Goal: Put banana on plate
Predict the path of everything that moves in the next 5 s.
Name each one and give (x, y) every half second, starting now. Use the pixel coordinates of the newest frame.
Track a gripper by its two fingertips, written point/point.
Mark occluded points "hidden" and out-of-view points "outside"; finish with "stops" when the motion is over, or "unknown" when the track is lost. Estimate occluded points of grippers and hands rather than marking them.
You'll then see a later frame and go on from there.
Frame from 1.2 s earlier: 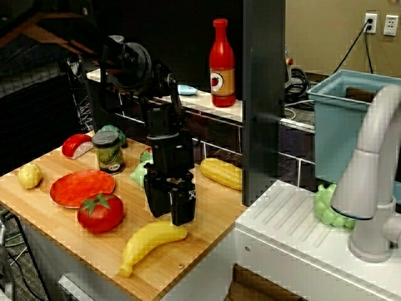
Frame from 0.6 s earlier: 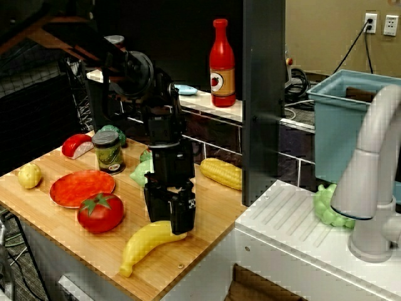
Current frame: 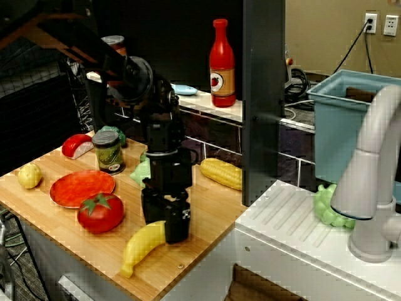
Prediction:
yellow banana: (150, 240) (149, 241) (150, 229) (146, 196) (126, 161) (123, 150) (128, 141) (111, 132) (86, 135) (72, 155) (70, 171)
black robot gripper: (155, 230)/(177, 241) (148, 232)/(166, 244) (145, 220)/(161, 232) (140, 185)/(159, 195) (120, 151)/(138, 161) (116, 141)/(135, 151) (122, 135)/(140, 144) (104, 127)/(122, 135) (76, 130)/(96, 136) (62, 151)/(82, 157) (59, 167)/(80, 173)

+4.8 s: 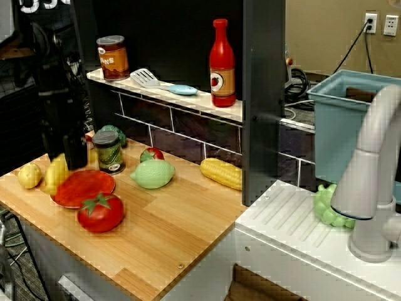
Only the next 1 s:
yellow banana: (67, 166) (73, 180) (77, 190)
black robot gripper: (57, 162)/(77, 168) (59, 171)/(81, 176) (60, 176)/(82, 179)

